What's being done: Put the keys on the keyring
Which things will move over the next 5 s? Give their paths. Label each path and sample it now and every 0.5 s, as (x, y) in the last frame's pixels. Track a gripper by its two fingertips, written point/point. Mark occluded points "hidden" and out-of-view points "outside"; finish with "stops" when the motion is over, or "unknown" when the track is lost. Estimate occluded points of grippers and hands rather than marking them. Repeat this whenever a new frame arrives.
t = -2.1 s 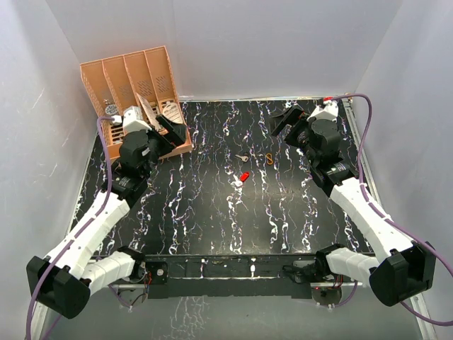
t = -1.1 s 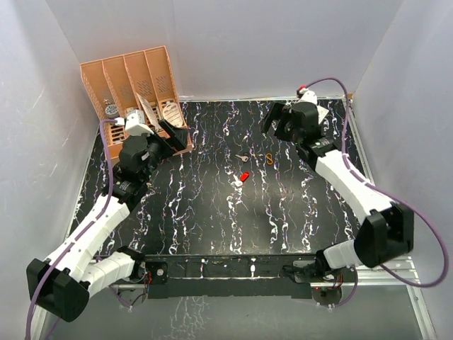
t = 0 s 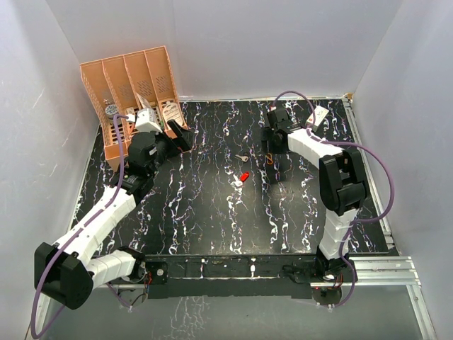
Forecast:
robot's left gripper: (171, 138)/(192, 131) (171, 138)/(192, 131) (171, 138)/(192, 131) (172, 138)/(192, 131) (172, 138)/(192, 131) (172, 138)/(193, 131) (172, 138)/(193, 131) (172, 138)/(193, 131) (183, 142)/(202, 137) (186, 142)/(205, 138) (175, 138)/(196, 133)
robot's right gripper: (267, 153)/(284, 152) (266, 158)/(280, 157) (266, 161)/(277, 160) (266, 160)/(276, 160) (267, 160)/(275, 160) (267, 159)/(274, 159) (270, 158)/(271, 158) (270, 157)/(272, 157) (269, 143)/(271, 143) (257, 148)/(259, 148) (251, 154)/(253, 153)

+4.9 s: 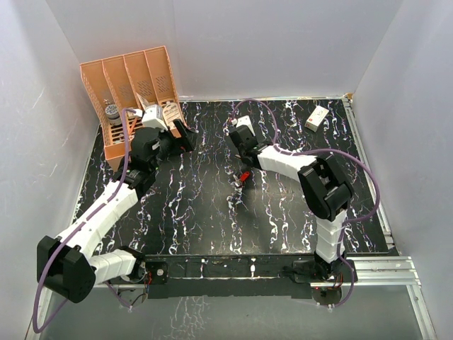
key with black tag: hidden hidden hidden hidden hidden hidden hidden hidden hidden (247, 152) (257, 140)
robot's right gripper: (251, 154)/(253, 153) (254, 156)/(255, 156) (252, 157)/(254, 157) (251, 157)/(252, 157) (249, 157)/(251, 156) (248, 157)/(250, 156) (247, 157)/(249, 156) (246, 156)/(247, 155) (246, 154)/(247, 154) (251, 135)/(253, 135) (260, 125)/(262, 126)

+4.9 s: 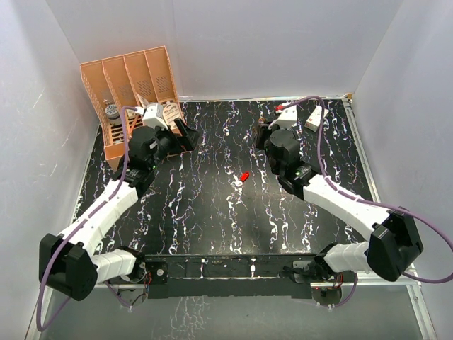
orange S-shaped carabiner keyring: (262, 123) (267, 125) (273, 127) (275, 127) (277, 127) (280, 126) (281, 125) (283, 124) stops
key with black tag: (256, 140) (262, 142) (268, 145) (270, 147) (274, 144) (273, 142) (274, 141) stops
robot's left gripper: (181, 135)/(200, 132) (209, 152)/(226, 154) (220, 173)/(235, 173) (232, 176)/(243, 177) (240, 173)/(250, 175) (239, 175)/(249, 178) (240, 173)/(248, 176) (241, 173)/(246, 174) (240, 174)/(244, 175) (240, 169)/(241, 170) (237, 164)/(238, 164)
robot's right gripper: (260, 125)/(261, 125) (267, 132)/(269, 132) (273, 133)/(274, 133) (275, 131)/(277, 131) (277, 130)/(279, 130) (279, 129)/(281, 129) (280, 128)/(282, 129) (281, 128)/(283, 128) stops

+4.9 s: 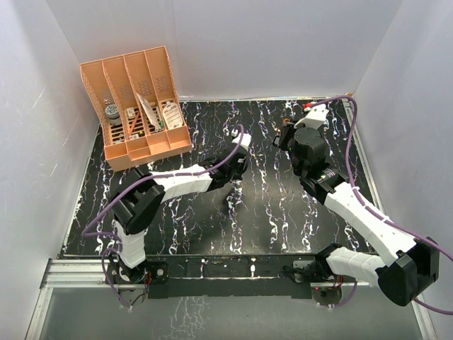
orange S-shaped carabiner keyring: (286, 123) (283, 123) (272, 127) (262, 129) (258, 131) (255, 132) stops
key with black tag: (276, 140) (275, 138) (268, 144) (258, 146) (256, 146) (253, 146) (251, 146) stops
key with red tag: hidden hidden (238, 127) (239, 122) (241, 122) (244, 122) (246, 123) (248, 124) stops
robot's left gripper: (237, 167)/(238, 168) (236, 142)/(237, 142) (236, 125)/(237, 125) (237, 120)/(238, 120) (240, 119)/(241, 119) (242, 120)/(243, 120) (245, 121)/(246, 121) stops
robot's right gripper: (284, 126)/(286, 127) (280, 127)/(282, 127) (270, 130)/(272, 130) (260, 133)/(262, 133) (256, 133)/(258, 133) (254, 135)/(256, 135) stops

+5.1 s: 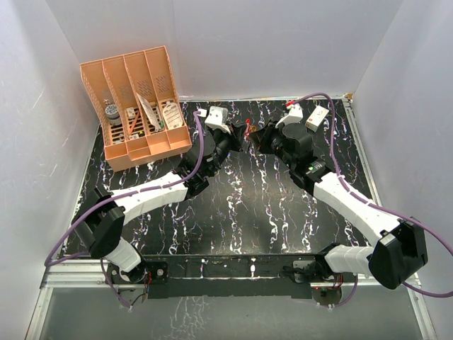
orange S-shaped carabiner keyring: (253, 131) (253, 131) (253, 131) (256, 128) (259, 122) (258, 121) (254, 123) (251, 129) (249, 132) stops
key with black tag: (249, 145) (249, 145) (251, 146) (252, 142) (254, 137) (256, 138) (256, 141) (249, 144) (248, 146) stops
key with red tag: (248, 127) (248, 127) (248, 128) (248, 132) (252, 135) (255, 138) (254, 141) (247, 144) (246, 146) stops
robot's left gripper: (246, 124)/(247, 124) (246, 124)/(247, 124) (246, 125)/(247, 126) (244, 127)/(245, 127) (221, 127)/(238, 129) (228, 122)/(242, 125) (234, 118)/(243, 120) (241, 119)/(249, 122) (243, 122)/(250, 124) (244, 126)/(250, 127) (246, 125)/(250, 126)
robot's right gripper: (252, 133)/(253, 134) (251, 134)/(253, 134) (252, 134)/(253, 134) (254, 132)/(256, 132) (259, 124)/(261, 124) (258, 123)/(260, 122) (254, 126)/(256, 125) (250, 133)/(252, 132) (248, 134)/(250, 133) stops

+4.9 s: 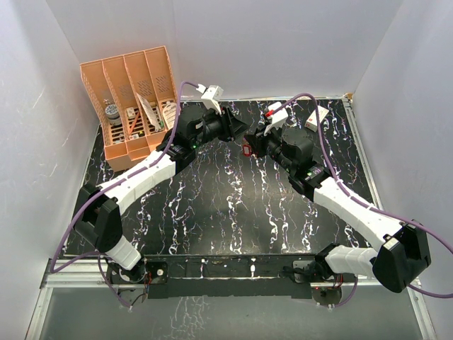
orange S-shaped carabiner keyring: (247, 133) (247, 133) (247, 132) (239, 128) (227, 127) (222, 130) (230, 140) (245, 151) (254, 158) stops
key with black tag: (248, 148) (246, 147) (244, 147) (239, 143) (230, 140) (222, 140) (231, 150) (243, 160) (254, 169) (258, 169) (258, 164)
key with red tag: (246, 148) (245, 147) (243, 147) (237, 143) (228, 140) (220, 140) (229, 151) (242, 160) (252, 169) (256, 169) (253, 166)
robot's left gripper: (246, 125)/(250, 126) (248, 125)/(248, 125) (247, 124)/(248, 124) (238, 119)/(239, 119) (231, 120)/(232, 120) (221, 121)/(222, 121) (227, 133)/(227, 133) (247, 144)/(247, 144) (257, 153)/(258, 153) (259, 149)/(259, 149) (256, 147)/(257, 147)
robot's right gripper: (246, 134)/(247, 133) (246, 134)/(248, 133) (242, 134)/(259, 127) (264, 118)/(291, 116) (271, 117)/(298, 119) (270, 118)/(297, 119) (269, 118)/(296, 120) (269, 118)/(296, 120) (271, 117)/(298, 119) stops

